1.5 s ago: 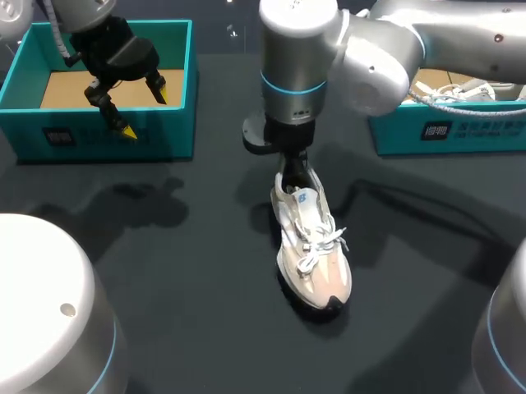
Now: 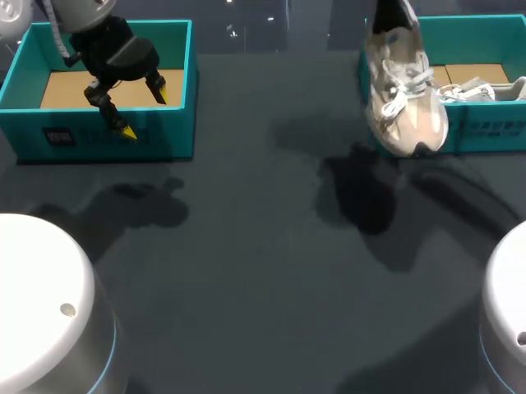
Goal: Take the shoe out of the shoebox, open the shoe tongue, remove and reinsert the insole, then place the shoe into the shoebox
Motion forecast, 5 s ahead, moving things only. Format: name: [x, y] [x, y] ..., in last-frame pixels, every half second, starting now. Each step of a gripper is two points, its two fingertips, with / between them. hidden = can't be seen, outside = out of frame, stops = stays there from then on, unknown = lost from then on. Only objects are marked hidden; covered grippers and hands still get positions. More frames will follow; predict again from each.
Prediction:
white and peach sneaker: [405, 85] [442, 59] [477, 34] [501, 22] [506, 28] [511, 34] [501, 31] [491, 28] [481, 25] [469, 32] [458, 41]
robot's right gripper: [386, 24]/[384, 16] [401, 5]/outside outside outside outside outside outside outside outside outside [523, 30]/outside

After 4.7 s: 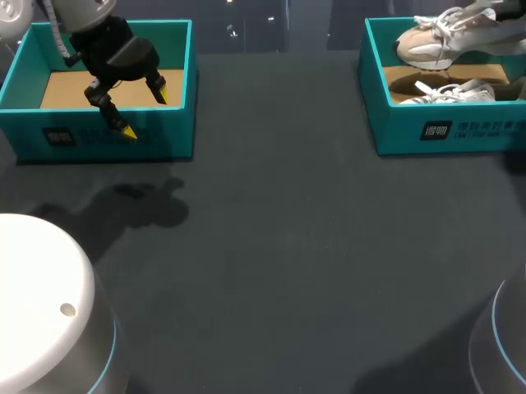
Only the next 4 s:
white and peach sneaker: [464, 37] [454, 43] [447, 56] [442, 63] stops
robot's left gripper: [160, 106]/[134, 137] [160, 106]/[134, 137] [160, 106]/[134, 137] [160, 106]/[134, 137] [160, 106]/[134, 137] [160, 106]/[134, 137] [160, 106]/[134, 137] [140, 84]/[127, 116] [103, 74]/[111, 106]
robot's right gripper: outside [516, 34]/[524, 32] [505, 49]/[513, 47] [493, 60]/[501, 58] [492, 68]/[499, 67] [485, 69]/[511, 64] [488, 49]/[524, 43] [492, 38]/outside [498, 42]/outside

